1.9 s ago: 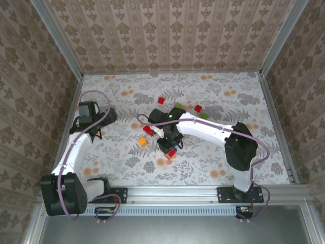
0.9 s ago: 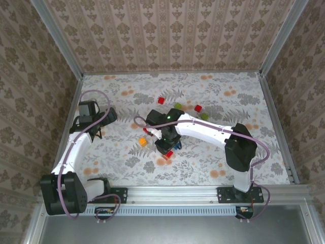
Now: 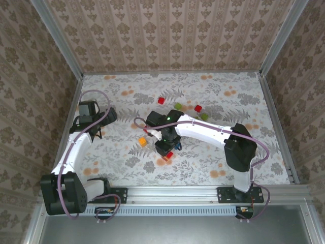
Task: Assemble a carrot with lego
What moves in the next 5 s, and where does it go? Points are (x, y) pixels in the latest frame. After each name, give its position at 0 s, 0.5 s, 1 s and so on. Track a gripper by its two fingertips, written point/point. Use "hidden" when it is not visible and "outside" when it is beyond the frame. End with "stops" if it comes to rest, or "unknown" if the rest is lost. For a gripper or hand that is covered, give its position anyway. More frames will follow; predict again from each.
long lime green lego brick: hidden hidden (198, 122) (198, 122) (198, 122) (197, 122) (196, 124) (181, 134) (174, 141) (170, 146) (167, 149)
robot's right gripper: (163, 153)/(168, 149) (161, 152)/(170, 143) (186, 120)/(196, 116) (191, 124)/(201, 121) (192, 127)/(202, 124) (191, 124)/(200, 122) (193, 124)/(198, 122) (175, 135)/(180, 132) (168, 149)/(172, 144) (166, 150)/(170, 145) (165, 152)/(169, 147)

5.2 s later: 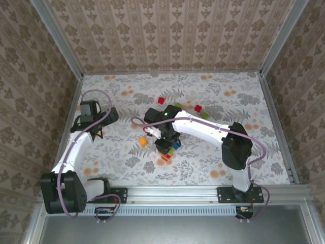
robot's right gripper: (165, 152)/(168, 147) (164, 153)/(168, 148) (164, 153)/(167, 148) (164, 153)/(167, 148) (164, 153)/(168, 148) (164, 153)/(168, 148) (164, 154)/(168, 147) (162, 155)/(169, 146) (163, 152)/(170, 142) (165, 145)/(167, 143) (166, 145)/(168, 143)

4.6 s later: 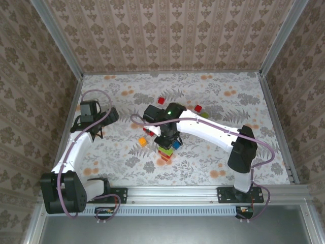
robot's right gripper: (166, 146)/(167, 144) (166, 146)/(168, 144) (165, 148)/(167, 146) (166, 149)/(167, 147) (166, 150)/(167, 147) (165, 150)/(167, 148) (166, 150)/(167, 148) (165, 149)/(167, 146) (165, 137)/(173, 128) (201, 123)/(215, 121) (199, 117)/(212, 117)

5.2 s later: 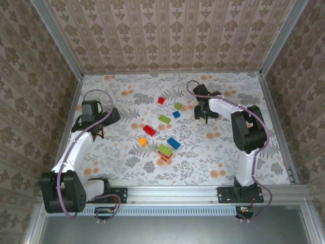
robot's left gripper: (98, 120)/(114, 114) (98, 120)/(114, 113) (98, 120)/(115, 113) (98, 120)/(115, 113) (98, 120)/(115, 114) (109, 115)/(125, 111) (141, 119)/(152, 132) (155, 137)/(165, 152) (157, 137)/(167, 153) (160, 139)/(168, 156) (161, 143)/(168, 159)
robot's right gripper: (200, 117)/(212, 116) (201, 118)/(208, 117) (199, 118)/(208, 118) (201, 117)/(208, 117) (200, 116)/(207, 116) (201, 118)/(206, 118) (195, 129)/(201, 128) (195, 133)/(200, 131) (194, 133)/(200, 131) (192, 134)/(198, 132) (191, 133)/(196, 131)

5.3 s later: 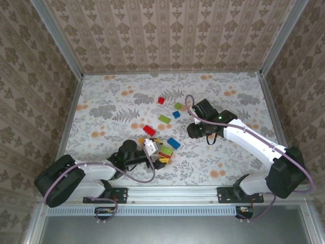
robot's left gripper: (162, 145)/(168, 159) (163, 147)/(167, 159) (164, 147)/(167, 157) (166, 148)/(168, 158) (167, 148)/(169, 158) (168, 150)/(169, 158) (168, 151)/(169, 156) stops
robot's right gripper: (190, 133)/(196, 131) (189, 132)/(194, 130) (187, 132)/(192, 130) (184, 134)/(190, 132) (183, 140)/(188, 138) (179, 142)/(184, 140) (176, 147)/(181, 145) (174, 148)/(179, 146) stops

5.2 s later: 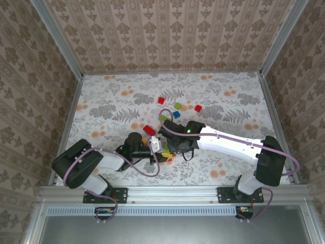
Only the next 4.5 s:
robot's right gripper: (174, 148)/(179, 148) (173, 148)/(178, 148) (173, 147)/(178, 146) (174, 146)/(179, 145) (174, 146)/(179, 145) (174, 146)/(179, 145) (174, 145)/(179, 143) (175, 144)/(180, 144) (173, 144)/(184, 142) (174, 132)/(188, 130)

